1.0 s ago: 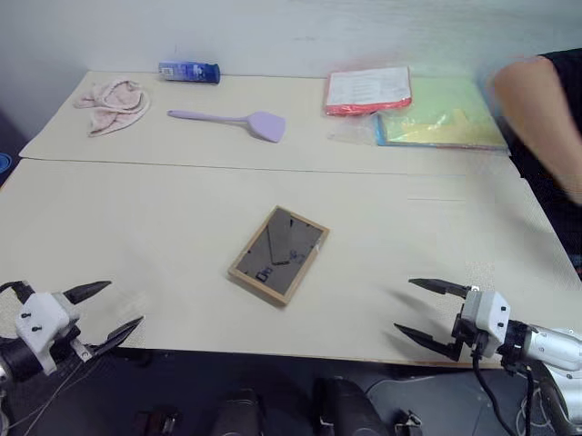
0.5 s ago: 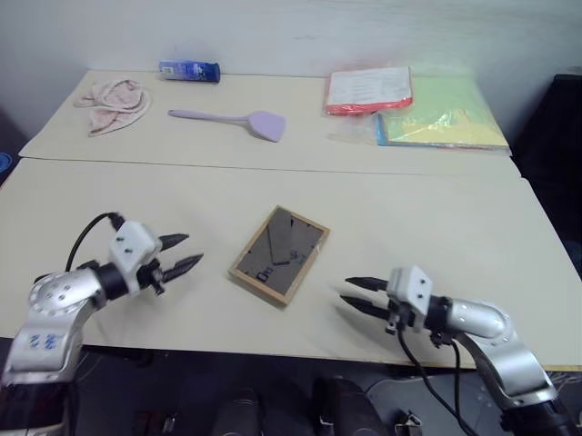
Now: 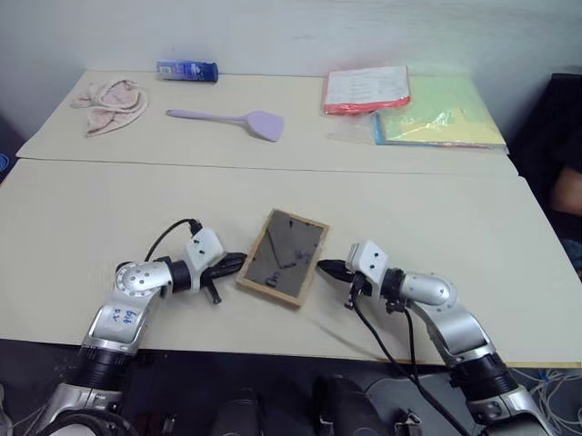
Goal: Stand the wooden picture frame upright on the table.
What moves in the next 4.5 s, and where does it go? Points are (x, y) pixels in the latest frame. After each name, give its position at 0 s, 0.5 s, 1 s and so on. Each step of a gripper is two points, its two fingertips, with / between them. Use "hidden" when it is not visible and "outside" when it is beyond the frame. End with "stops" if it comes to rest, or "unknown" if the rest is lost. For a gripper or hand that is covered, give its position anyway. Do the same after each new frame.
wooden picture frame: (285, 256) (289, 260) (288, 256) (285, 252) (282, 241) (288, 235) (287, 233) (284, 241) (287, 240) (309, 224)
left gripper: (247, 254)/(246, 261) (236, 274)/(239, 279) (263, 273)/(261, 278) (285, 269)/(278, 275) (283, 268)/(277, 273) (284, 265)/(277, 271) (278, 256)/(271, 263) (274, 254)/(266, 262) (260, 243)/(251, 263) (216, 245)/(226, 281)
right gripper: (317, 263)/(317, 265) (326, 258)/(326, 261) (323, 264)/(323, 266) (315, 271)/(315, 273) (314, 234)/(307, 257) (286, 213)/(280, 249) (318, 209)/(312, 255) (310, 225)/(305, 260) (305, 229)/(307, 246) (314, 245)/(320, 241)

